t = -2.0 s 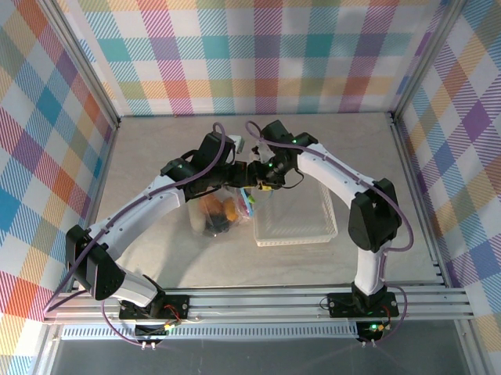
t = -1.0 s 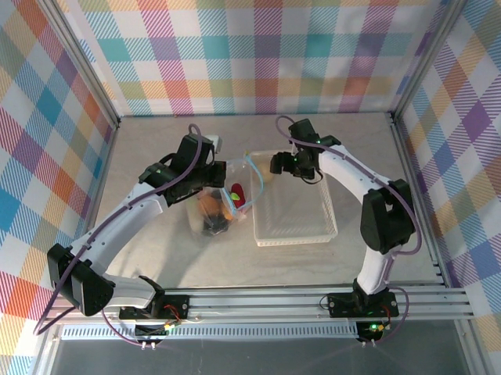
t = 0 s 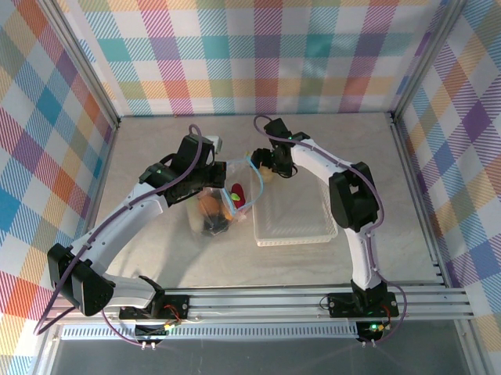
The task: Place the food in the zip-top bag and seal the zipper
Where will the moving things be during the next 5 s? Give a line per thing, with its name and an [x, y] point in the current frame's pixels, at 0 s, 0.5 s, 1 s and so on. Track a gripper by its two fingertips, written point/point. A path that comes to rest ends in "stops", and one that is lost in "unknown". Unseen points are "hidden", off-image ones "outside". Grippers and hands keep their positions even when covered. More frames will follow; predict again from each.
white plastic basket: [292, 198] [292, 198] [292, 198] [292, 198] [292, 198] [292, 198] [292, 198] [292, 198] [298, 194] [311, 190] [322, 191]
pale yellow toy pear: [265, 172] [274, 169] [283, 165] [273, 174] [258, 186] [243, 198] stops
robot's right gripper: [256, 166]/[278, 171] [260, 172]/[278, 176] [274, 167]/[289, 169] [254, 171]/[269, 169] [239, 192]/[255, 188] [235, 192]/[255, 187] [279, 172]/[299, 170] [323, 199]/[342, 199] [327, 196]/[329, 196] [348, 196]/[357, 195] [345, 182]/[362, 182]

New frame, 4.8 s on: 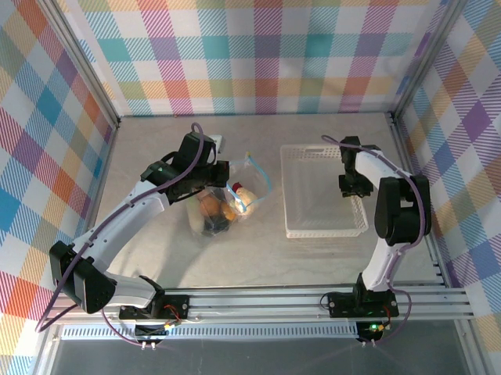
clear zip-top bag with blue zipper: [226, 197] [228, 196] [235, 196] [243, 195] [243, 194] [244, 186] [247, 181] [247, 180] [247, 179] stops
pale yellow toy pear: [245, 201] [247, 199] [248, 206] [249, 213] [248, 214] [244, 205] [247, 202] [247, 201] [245, 200] [243, 199] [239, 194]
dark red toy vegetable: [239, 195] [240, 195] [253, 197] [267, 200] [269, 201] [263, 197] [265, 195] [266, 193] [266, 191] [265, 189] [265, 185]
robot's left gripper: [225, 171]/[226, 171] [230, 167]/[230, 167] [246, 150]/[246, 150] [217, 160]/[217, 160] [219, 160]/[219, 160] [237, 148]/[237, 148] [242, 143]/[242, 143] stops
robot's right gripper: [350, 196]/[361, 195] [343, 156]/[359, 158] [316, 166]/[327, 167] [300, 168]/[306, 169] [280, 186]/[288, 182] [275, 181]/[281, 176] [271, 175]/[277, 168] [270, 171]/[276, 164] [263, 172]/[268, 164] [260, 166]/[260, 166] [267, 165]/[267, 165]

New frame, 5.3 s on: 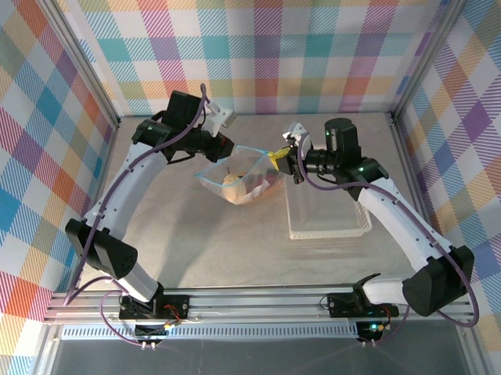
pale yellow toy pear: [234, 188] [238, 193] [239, 194] [241, 195] [242, 195] [241, 195] [240, 195] [239, 196] stops
robot's left gripper: [232, 147]/[232, 147] [217, 140]/[225, 146] [247, 141]/[260, 159] [255, 135]/[267, 158] [259, 155]/[263, 166] [259, 163]/[259, 163] [258, 161]/[258, 161] stops
robot's right gripper: [273, 159]/[273, 158] [273, 158]/[273, 157] [272, 158]/[272, 158] [271, 158]/[271, 157] [270, 157]/[271, 156] [270, 156]/[271, 156] [270, 163]/[278, 152] [278, 161]/[283, 151] [272, 166]/[277, 152] [267, 163]/[270, 151] [264, 155]/[264, 154]

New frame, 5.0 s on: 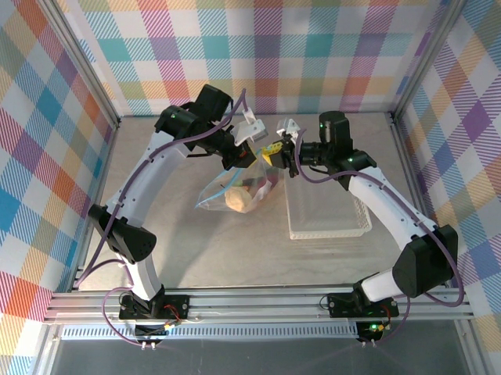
clear zip-top bag with blue zipper: [241, 184] [241, 185] [241, 185] [241, 185] [241, 185] [241, 185] [241, 185] [242, 182] [243, 180] [244, 177] [246, 175]
robot's left gripper: [255, 160]/[255, 160] [256, 149]/[261, 160] [263, 143]/[268, 154] [268, 153]/[268, 154] [268, 153]/[268, 154] [264, 155]/[264, 156] [258, 158]/[258, 159] [247, 160]/[247, 160] [239, 165]/[239, 165] [230, 165]/[230, 165] [222, 171]/[223, 171]
robot's right gripper: [264, 155]/[264, 154] [265, 157]/[265, 156] [265, 159]/[265, 158] [265, 159]/[265, 158] [266, 158]/[266, 158] [265, 158]/[265, 158] [264, 158]/[264, 157] [265, 155]/[266, 154] [267, 150]/[268, 150] [267, 147]/[267, 147] [267, 145]/[268, 145]

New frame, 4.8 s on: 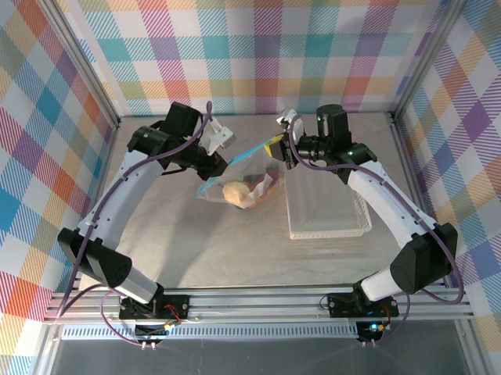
clear zip-top bag with blue zipper: [245, 176] [247, 174] [246, 172] [244, 170] [243, 168] [238, 171] [236, 195] [240, 199] [244, 191] stops
pale yellow toy pear: [236, 193] [238, 191] [238, 191] [238, 189] [236, 186] [227, 185] [219, 205] [227, 205] hidden hidden hidden
dark red toy vegetable: [269, 177] [269, 174] [269, 173] [270, 172] [270, 171] [265, 181] [261, 212] [264, 212] [265, 197] [265, 191] [265, 189]
robot's left gripper: [224, 167]/[225, 167] [219, 174]/[219, 174] [212, 179]/[213, 180] [206, 185]/[207, 186] [201, 185]/[202, 186] [188, 167]/[189, 167] [176, 178]/[177, 179] [194, 169]/[194, 169] [207, 151]/[207, 152] [208, 152]/[209, 152] [206, 140]/[213, 141]
robot's right gripper: [267, 146]/[267, 145] [268, 141]/[269, 141] [268, 140]/[269, 140] [268, 137]/[268, 137] [271, 135]/[272, 134] [270, 138]/[270, 138] [271, 172]/[271, 171] [267, 167]/[268, 167] [270, 148]/[270, 148] [268, 148]/[270, 148] [265, 147]/[278, 145]

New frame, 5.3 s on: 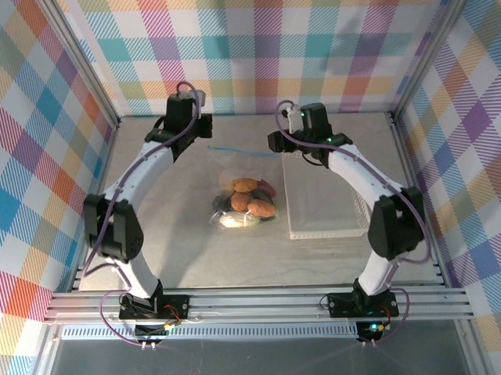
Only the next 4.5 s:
robot's left gripper: [206, 120]/[206, 120] [163, 157]/[177, 156] [147, 189]/[176, 184] [149, 191]/[176, 185] [152, 187]/[179, 183] stops
robot's right gripper: [270, 140]/[284, 136] [316, 160]/[340, 156] [338, 178]/[363, 181] [340, 178]/[365, 182] [341, 184]/[366, 189] [341, 177]/[364, 180] [331, 174]/[357, 173] stops

